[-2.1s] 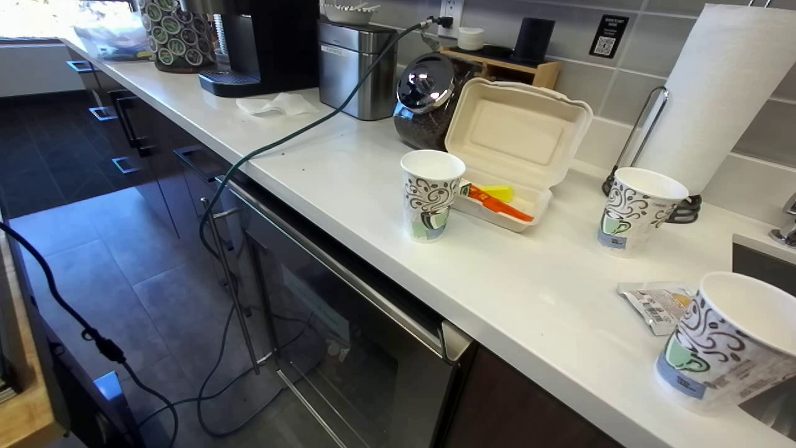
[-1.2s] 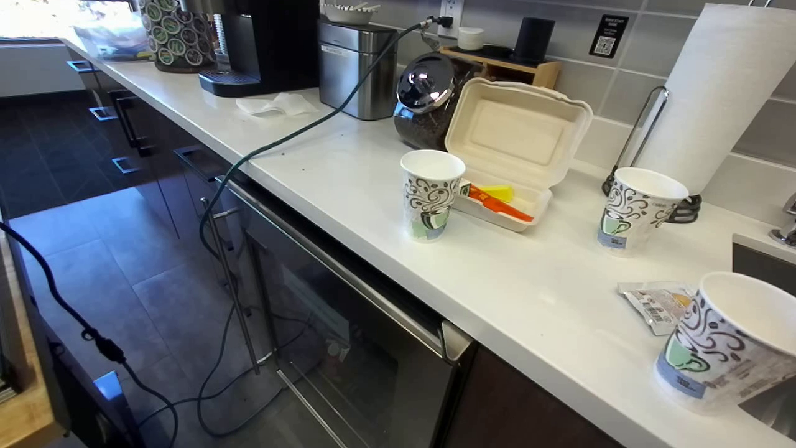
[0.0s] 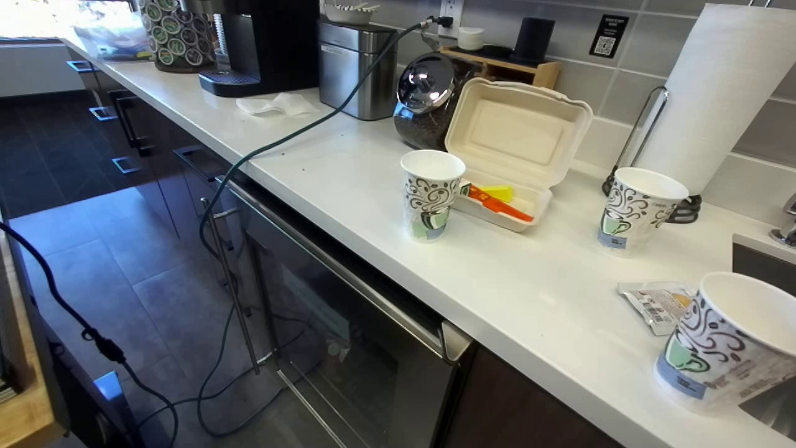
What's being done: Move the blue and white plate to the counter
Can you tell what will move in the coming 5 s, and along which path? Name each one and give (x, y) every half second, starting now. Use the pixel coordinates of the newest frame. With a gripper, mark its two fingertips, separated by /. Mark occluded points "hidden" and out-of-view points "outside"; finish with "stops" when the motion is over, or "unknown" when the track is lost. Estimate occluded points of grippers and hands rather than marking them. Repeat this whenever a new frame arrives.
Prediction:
blue and white paper plate: (351, 12) (351, 12) (352, 12) (347, 11) (341, 10) (281, 9) (259, 39) (267, 72) (274, 88) (281, 104) (286, 119)
black robot gripper: outside (326, 16)/(338, 0) (337, 7)/(342, 2) (333, 5)/(337, 2) (327, 4)/(332, 1) outside (246, 31)/(254, 28) (254, 65)/(262, 61) (260, 86)/(268, 81) (265, 107)/(274, 101) (272, 127)/(281, 119)

